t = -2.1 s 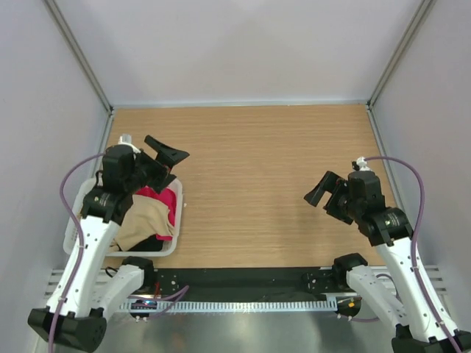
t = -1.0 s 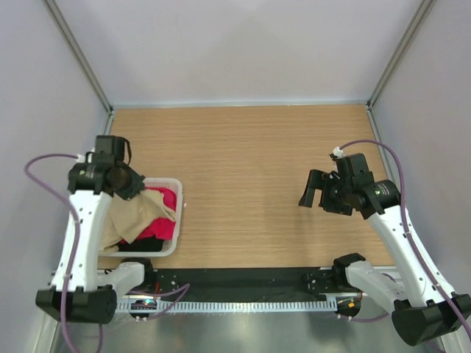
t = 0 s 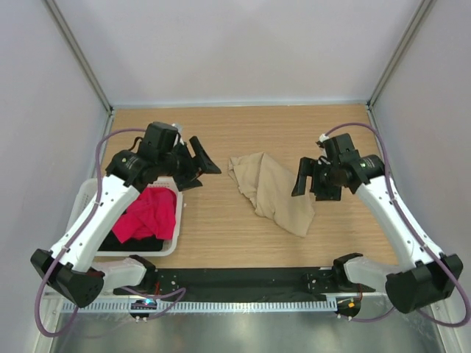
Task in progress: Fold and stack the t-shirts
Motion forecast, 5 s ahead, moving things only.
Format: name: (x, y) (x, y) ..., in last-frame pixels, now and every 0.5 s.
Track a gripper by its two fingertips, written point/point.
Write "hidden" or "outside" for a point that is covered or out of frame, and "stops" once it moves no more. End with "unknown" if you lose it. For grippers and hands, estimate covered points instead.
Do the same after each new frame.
tan t-shirt: (274, 191) (274, 191) (274, 191) (273, 190) (256, 150) (206, 50) (224, 156) (281, 211) (289, 217) stops
robot's left gripper: (203, 182)/(220, 170) (209, 185)/(216, 181) (200, 179)/(209, 175) (191, 182)/(200, 178) (189, 181)/(199, 178) (178, 184)/(190, 178) (172, 194)/(186, 188) (225, 212)/(242, 204) (240, 212)/(257, 203) (240, 227)/(259, 220) (248, 237)/(263, 234)
robot's right gripper: (293, 194)/(315, 198) (258, 185)/(266, 185) (232, 174)/(241, 172) (236, 166)/(238, 165) (233, 130)/(233, 130) (279, 17)/(279, 17) (286, 181)/(286, 181) (294, 194)/(294, 194) (271, 215)/(279, 216) (292, 194)/(309, 195) (292, 200)/(308, 198)

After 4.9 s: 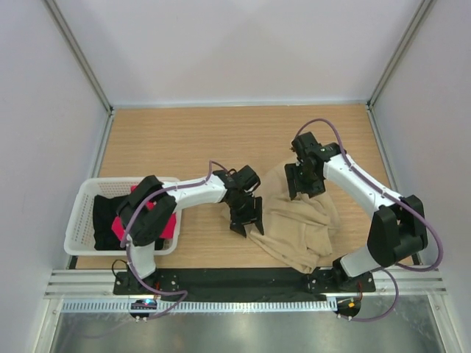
tan t-shirt: (289, 217) (289, 217) (264, 168) (227, 159) (213, 155) (227, 137) (259, 111) (301, 146) (318, 160) stops
robot's left gripper: (247, 236)/(263, 233) (254, 235)/(254, 235) (209, 144)/(209, 144) (146, 98)/(146, 98) (115, 75)/(115, 75) (137, 81)/(137, 81) (271, 116)/(271, 116) (287, 175)/(306, 179) (216, 139)/(232, 137) (199, 160)/(216, 159) (196, 158)/(213, 158)
robot's right gripper: (292, 198)/(309, 197) (295, 208)/(295, 208) (313, 158)/(313, 158) (294, 170)/(294, 170) (283, 136)/(283, 136) (252, 53)/(252, 53) (331, 80)/(331, 80) (364, 132)/(375, 142) (284, 152)/(297, 157) (258, 140)/(270, 144) (245, 150)/(257, 151)

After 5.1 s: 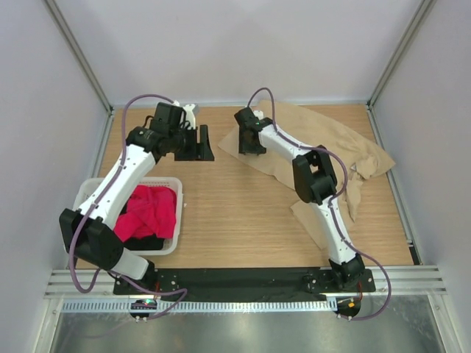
tan t-shirt: (316, 160) (306, 169) (306, 169) (306, 169) (306, 169) (304, 169) (280, 171) (269, 169) stops
robot's left gripper: (197, 158)/(213, 158) (209, 178)/(222, 175) (213, 189)/(222, 188) (216, 187)/(225, 185) (219, 188)/(225, 186) (220, 182)/(220, 182) (187, 158)/(187, 158) (175, 149)/(175, 149) (181, 164)/(181, 164) (182, 161)/(182, 161) (184, 163)/(184, 163)
robot's right gripper: (245, 155)/(256, 155) (274, 168)/(293, 168) (309, 196)/(325, 201) (310, 196)/(325, 201) (311, 195)/(326, 200) (307, 199)/(324, 205) (310, 230)/(315, 232) (305, 238)/(312, 241) (294, 206)/(302, 207) (304, 214)/(313, 215) (294, 237)/(302, 238)

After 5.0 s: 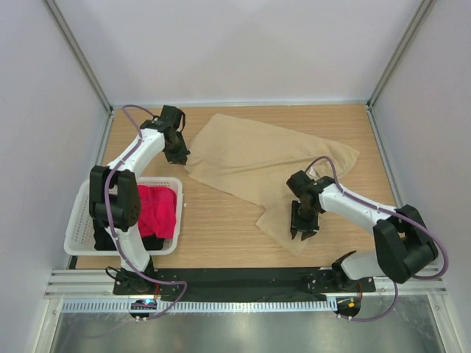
tan t-shirt: (268, 168) (268, 168) (268, 168) (268, 168) (268, 168) (266, 162) (257, 151) (263, 142) (255, 141) (252, 128) (258, 87)
robot's left gripper: (184, 163)/(184, 163) (185, 163)/(185, 163) (185, 163)/(185, 163) (185, 163)/(185, 163) (184, 163)/(184, 163) (179, 156)/(179, 156) (154, 106)/(154, 106) (110, 41)/(110, 41) (90, 10)/(90, 10) (128, 13)/(128, 13) (142, 13)/(142, 13)
robot's right gripper: (294, 237)/(302, 238) (296, 250)/(305, 252) (293, 252)/(301, 254) (291, 254)/(300, 256) (295, 257)/(296, 257) (302, 211)/(302, 211) (359, 133)/(359, 133) (419, 101)/(419, 101) (433, 68)/(433, 68) (394, 41)/(394, 41) outside

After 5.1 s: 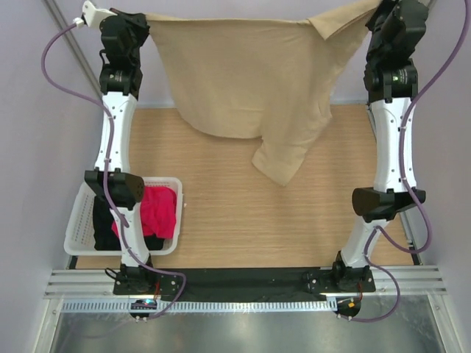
tan t-shirt: (259, 80) (274, 46) (271, 81) (259, 102) (267, 89) (279, 74) (252, 124) (247, 169) (270, 183) (269, 178) (267, 181)
robot's left gripper: (140, 13)/(140, 13) outside outside outside outside outside outside (191, 55)/(191, 55) (213, 108)/(213, 108) (210, 95)/(210, 95) (207, 112)/(207, 112)
robot's right gripper: outside outside outside outside outside outside outside (381, 113)/(381, 113) (373, 137)/(373, 137) (364, 137)/(364, 137) (360, 146)/(360, 146)

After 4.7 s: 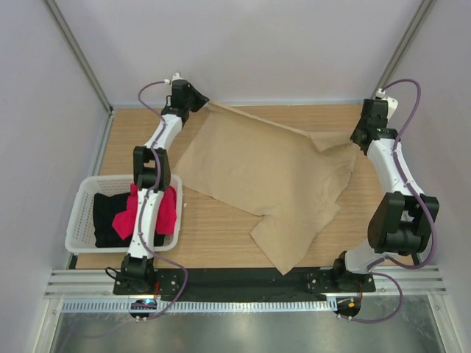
robot's left gripper: (207, 99)/(207, 99) (204, 115)/(204, 115) (199, 123)/(199, 123) (198, 128)/(198, 128) (198, 129)/(198, 129) (198, 133)/(198, 133) (191, 136)/(198, 132) (200, 133)/(206, 129) (213, 134)/(218, 130) (214, 138)/(218, 135) (214, 140)/(218, 137)
robot's right gripper: (362, 139)/(362, 139) (357, 157)/(357, 157) (349, 175)/(349, 175) (347, 180)/(347, 180) (351, 177)/(351, 177) (350, 181)/(350, 181) (343, 185)/(349, 188) (350, 164)/(361, 173) (353, 161)/(358, 165) (353, 153)/(361, 160) (353, 160)/(353, 160)

